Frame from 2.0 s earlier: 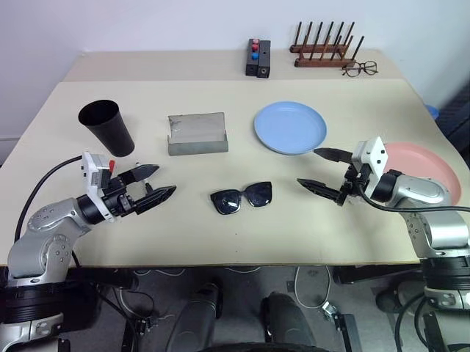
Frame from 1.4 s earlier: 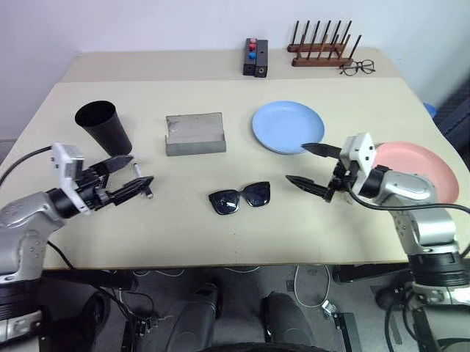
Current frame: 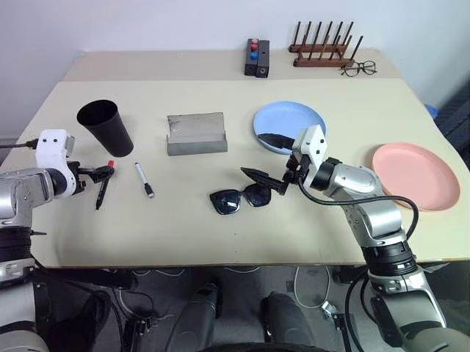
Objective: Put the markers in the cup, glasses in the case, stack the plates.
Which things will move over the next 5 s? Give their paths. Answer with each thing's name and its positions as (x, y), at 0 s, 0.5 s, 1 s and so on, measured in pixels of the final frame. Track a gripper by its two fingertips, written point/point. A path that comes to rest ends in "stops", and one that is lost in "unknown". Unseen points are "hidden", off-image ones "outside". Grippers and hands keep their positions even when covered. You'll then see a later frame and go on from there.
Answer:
black marker with red cap: (104, 185) (104, 185) (98, 198) (104, 106) (57, 53) (68, 83) (87, 100) hidden hidden (112, 126) (114, 125)
left gripper: (82, 166)/(114, 169) (96, 180)/(111, 181) (98, 194)/(104, 196) (101, 107)/(110, 109) (53, 56)/(63, 56) (61, 82)/(71, 81) (73, 89)/(87, 88) (83, 84)/(115, 89) (138, 120)/(168, 122) (137, 150)/(166, 149) (120, 148)/(148, 147)
right gripper: (257, 136)/(240, 168) (255, 148)/(242, 183) (254, 152)/(242, 187) (252, 149)/(241, 185) (251, 148)/(239, 184) stops

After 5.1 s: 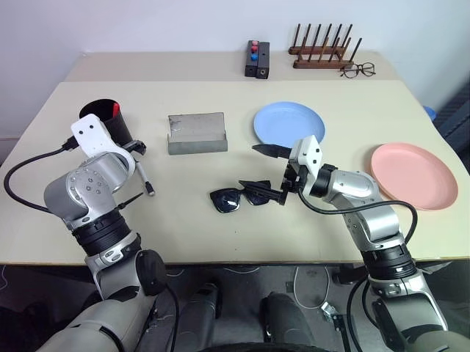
white marker with black cap: (145, 179) (145, 179) (145, 179) (144, 176) (126, 125) (108, 73) (66, 78) (82, 102) hidden hidden hidden
left gripper: (116, 148)/(144, 147) (126, 162)/(153, 160) (133, 162)/(155, 160) (137, 166)/(143, 165) (118, 110)/(126, 109) (99, 53)/(109, 54) (52, 56)/(62, 56) (69, 81)/(80, 82) (107, 100)/(128, 107) (161, 125)/(179, 139) (195, 143)/(210, 160)
right gripper: (252, 147)/(239, 181) (252, 152)/(239, 185) (251, 153)/(238, 187) (252, 153)/(239, 187) (260, 143)/(245, 175) (267, 133)/(251, 164) (269, 133)/(253, 163) (269, 136)/(253, 166) (272, 137)/(255, 166) (275, 138)/(258, 167) (277, 139)/(259, 168)

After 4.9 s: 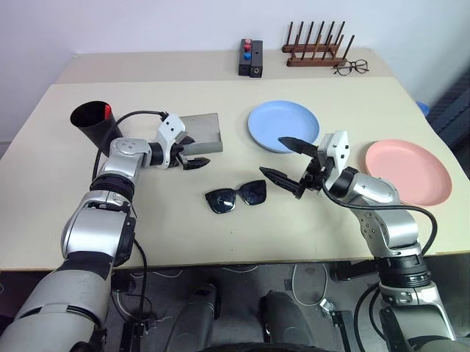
gray glasses case: (192, 135) (195, 139) (196, 143) (178, 176) (186, 165) stops
black sunglasses: (236, 197) (236, 197) (236, 197) (236, 197) (236, 197) (236, 197) (235, 197) (235, 196) (235, 195) (234, 188) (211, 164)
left gripper: (195, 142)/(211, 161) (199, 148)/(209, 160) (201, 156)/(207, 162) (180, 189)/(184, 197) (190, 176)/(192, 195) (215, 147)/(219, 170) (237, 161)/(242, 182) (244, 181)/(248, 199) (245, 183)/(248, 191) (243, 176)/(248, 183) (221, 150)/(225, 158)
right gripper: (278, 139)/(259, 167) (275, 139)/(257, 169) (273, 140)/(256, 170) (273, 141)/(255, 171) (272, 141)/(255, 171) (293, 149)/(277, 181) (299, 149)/(283, 180) (297, 150)/(279, 179) (296, 149)/(278, 179) (292, 150)/(275, 180) (291, 151)/(274, 181)

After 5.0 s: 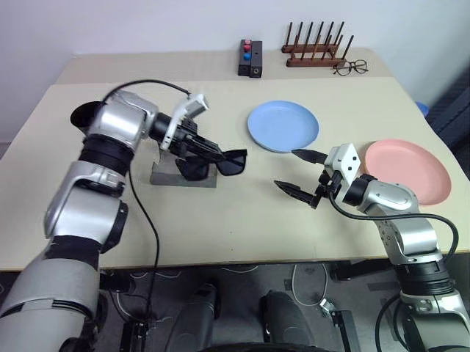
gray glasses case: (186, 165) (186, 165) (184, 165) (184, 165) (182, 167) (182, 167) (181, 168) (183, 170) (182, 176) stops
black sunglasses: (211, 164) (170, 161) (184, 159) (183, 169) (182, 172) (183, 172) (183, 172) (183, 173) (183, 174) hidden hidden
left gripper: (221, 150)/(225, 158) (179, 149)/(183, 155) (192, 148)/(196, 155) (192, 161)/(194, 169) (190, 158)/(190, 168) (182, 128)/(184, 137) (173, 98)/(178, 105) (182, 139)/(186, 143) (187, 149)/(191, 155) (202, 130)/(206, 141) (219, 122)/(228, 147)
right gripper: (291, 151)/(274, 181) (288, 150)/(271, 180) (287, 149)/(270, 179) (288, 148)/(271, 178) (287, 149)/(270, 178) (285, 148)/(268, 178) (283, 147)/(266, 177) (282, 148)/(265, 178) (284, 149)/(266, 178) (301, 144)/(281, 171) (365, 143)/(337, 164)

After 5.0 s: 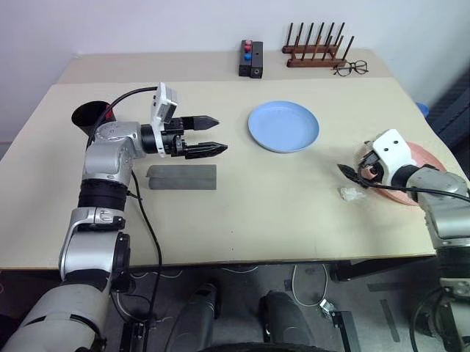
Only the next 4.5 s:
pink plate: (408, 172) (408, 172) (391, 162) (306, 111) (281, 119) (283, 122) stops
crumpled white tissue: (350, 194) (350, 194) (350, 194) (350, 194) (350, 194) (350, 194) (346, 181) (311, 144) (281, 140) (283, 142)
left gripper: (219, 122)/(228, 147) (223, 125)/(231, 150) (221, 129)/(228, 155) (196, 122)/(212, 146) (198, 129)/(214, 154) (210, 144)/(222, 171) (213, 148)/(224, 174) (198, 136)/(215, 161) (174, 138)/(194, 162) (154, 168)/(170, 194)
right gripper: (365, 143)/(337, 164) (379, 163)/(356, 177) (364, 165)/(355, 174) (292, 127)/(285, 132) (290, 144)/(282, 153) (328, 166)/(313, 183) (347, 174)/(336, 188) (318, 138)/(307, 146) (305, 132)/(290, 150) (312, 147)/(307, 172)

